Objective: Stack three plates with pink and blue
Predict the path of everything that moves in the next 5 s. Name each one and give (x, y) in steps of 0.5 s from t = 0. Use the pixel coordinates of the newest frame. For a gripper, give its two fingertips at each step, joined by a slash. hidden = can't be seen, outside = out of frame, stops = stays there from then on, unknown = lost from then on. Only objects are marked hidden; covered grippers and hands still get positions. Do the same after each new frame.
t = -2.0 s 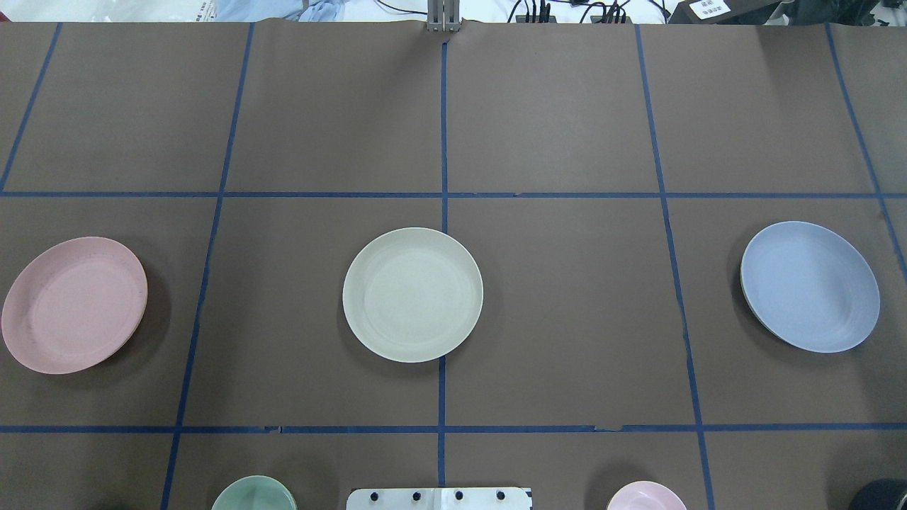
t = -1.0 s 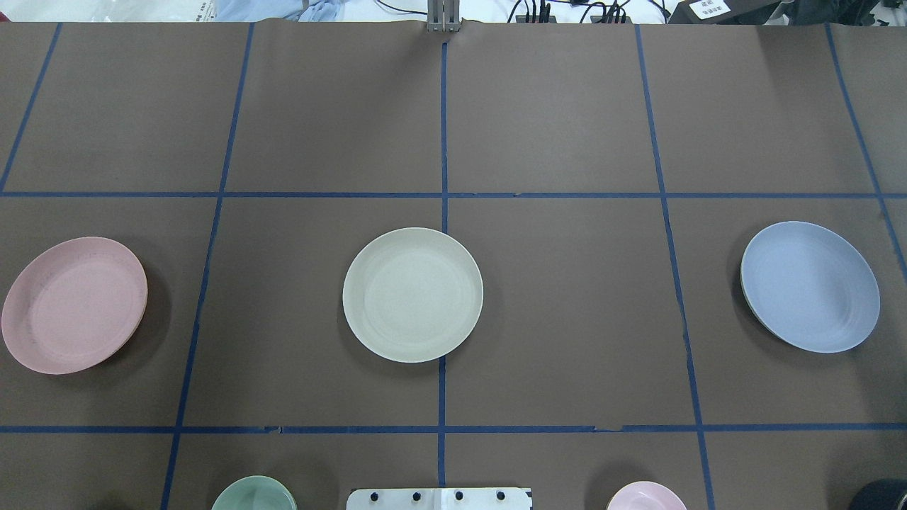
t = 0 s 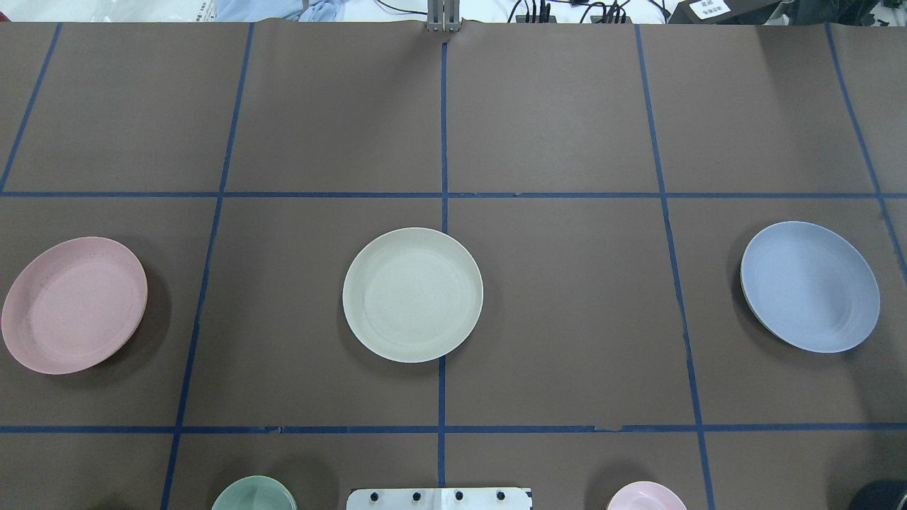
pink plate: (74, 305) (74, 305) (74, 305) (76, 304) (87, 299) (100, 293) (125, 272) (205, 236) (354, 248) (410, 275) (411, 291)
robot's left gripper: outside outside/(3, 189) outside/(37, 246) (14, 258)/(55, 274) (38, 266)/(50, 271) (51, 267)/(53, 268) (66, 238)/(68, 239) (154, 201)/(157, 201) (305, 237)/(307, 237) (342, 262)/(344, 262) (335, 271)/(355, 272)

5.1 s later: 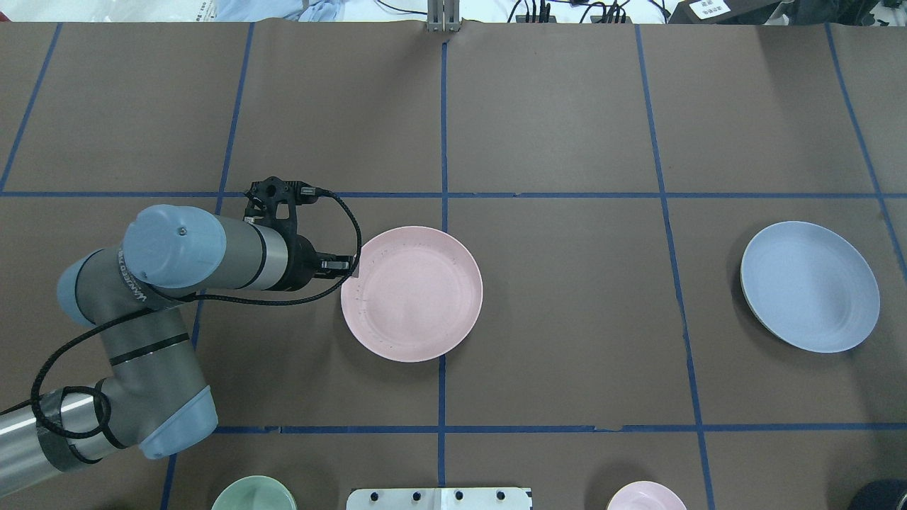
blue plate: (809, 286) (809, 286) (809, 286) (809, 286) (811, 288) (815, 292) (787, 281) (733, 250) (626, 190) (491, 220) (423, 256)
robot's left gripper: (328, 267)/(353, 269) (168, 207)/(213, 231) outside outside outside outside outside outside outside outside outside
robot's right gripper: outside outside outside (886, 286)/outside (859, 288)/(903, 286) (862, 290)/(879, 289) (856, 283)/(859, 283) (793, 242)/(796, 242) (698, 183)/(700, 184) (548, 221)/(551, 222) (483, 265)/(485, 265)

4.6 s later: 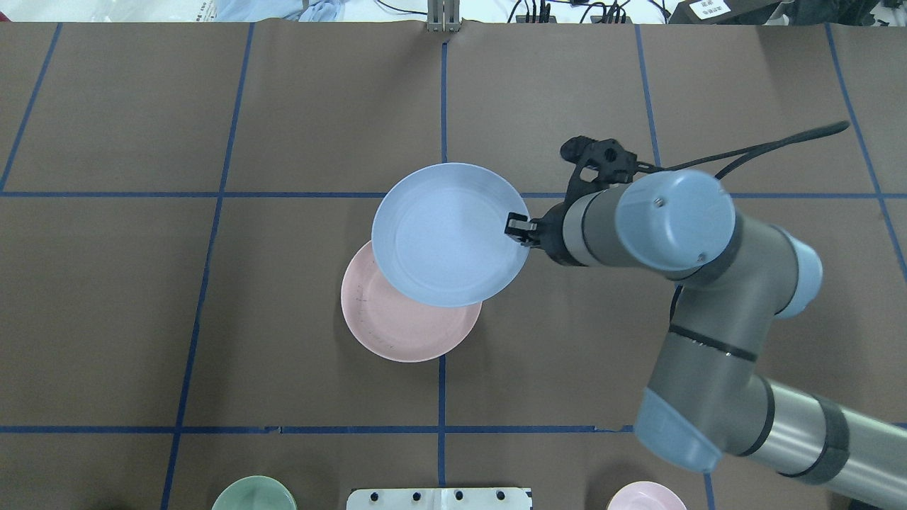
blue plate: (451, 234) (412, 265) (410, 287) stops
robot's right gripper: (521, 240)/(523, 241) (477, 271)/(479, 271) (470, 283)/(481, 285) (463, 256)/(517, 263) (557, 166)/(616, 166) (729, 115)/(786, 104) (884, 180)/outside outside outside outside outside

